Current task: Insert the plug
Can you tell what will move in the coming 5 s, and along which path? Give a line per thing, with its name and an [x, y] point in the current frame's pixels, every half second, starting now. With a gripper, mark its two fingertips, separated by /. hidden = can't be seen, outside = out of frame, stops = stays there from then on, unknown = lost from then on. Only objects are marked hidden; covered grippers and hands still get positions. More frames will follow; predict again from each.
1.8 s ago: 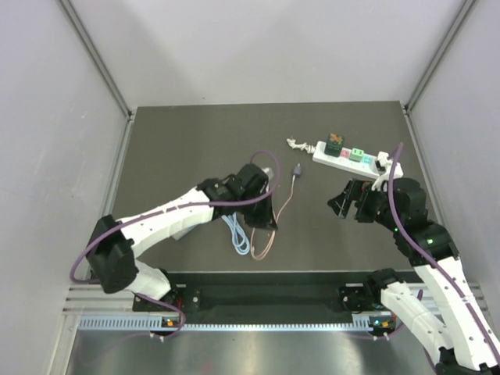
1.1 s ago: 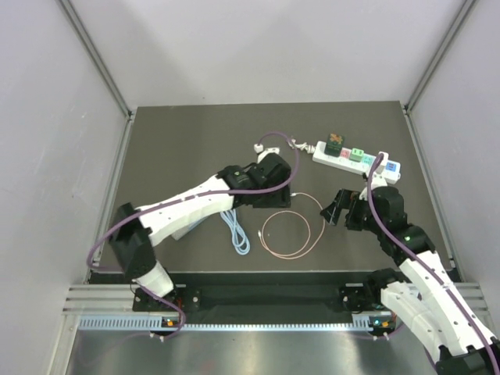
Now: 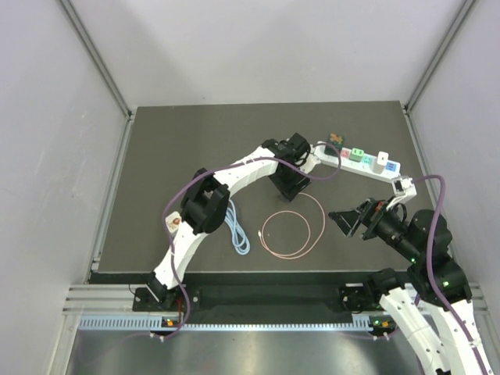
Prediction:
grey charger plug: hidden hidden [293, 186] [295, 181] [291, 180] [289, 179] [292, 175] [295, 182] [296, 196] [296, 199] [298, 200]
pink charging cable: [292, 229] [295, 217] [305, 197] [313, 179] [310, 177] [309, 176] [308, 176] [303, 179] [291, 187] [286, 191] [286, 192]
robot's left gripper: [279, 189]/[290, 201] [289, 199]/[293, 203] [302, 175]/[305, 171] [296, 173]/[297, 167] [294, 180]/[295, 173] [292, 182]/[293, 175] [291, 179]/[292, 172] [291, 198]/[294, 187] [290, 200]/[294, 194] stops
robot's right gripper: [330, 211]/[349, 209] [328, 210]/[348, 211] [326, 187]/[348, 190] [296, 189]/[317, 183] [280, 188]/[304, 180] [279, 181]/[298, 175] [283, 175]/[290, 172] [292, 183]/[298, 178] [290, 201]/[295, 194] [289, 202]/[294, 195] [284, 207]/[296, 190]

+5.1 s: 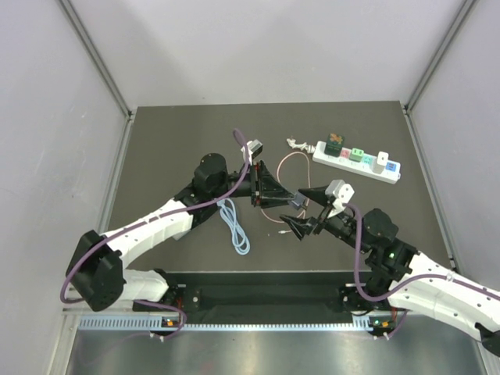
grey charger plug: [298, 201] [275, 189] [225, 181] hidden hidden hidden hidden hidden hidden hidden hidden
pink charging cable: [286, 193] [278, 189] [262, 191] [249, 198] [249, 200] [249, 201] [249, 201] [248, 200] [248, 200] [248, 201] [244, 201]
robot's left gripper: [293, 200]/[295, 196] [280, 193]/[283, 189] [221, 179]/[229, 175] [192, 196]/[200, 192] [189, 208]/[197, 204] [186, 210]/[193, 206] [186, 210]/[193, 206] [187, 213]/[194, 208] [188, 214]/[195, 210] [189, 214]/[197, 210] [188, 201]/[212, 190]
robot's right gripper: [281, 213]/[298, 190] [294, 221]/[312, 198] [300, 217]/[320, 199] stops

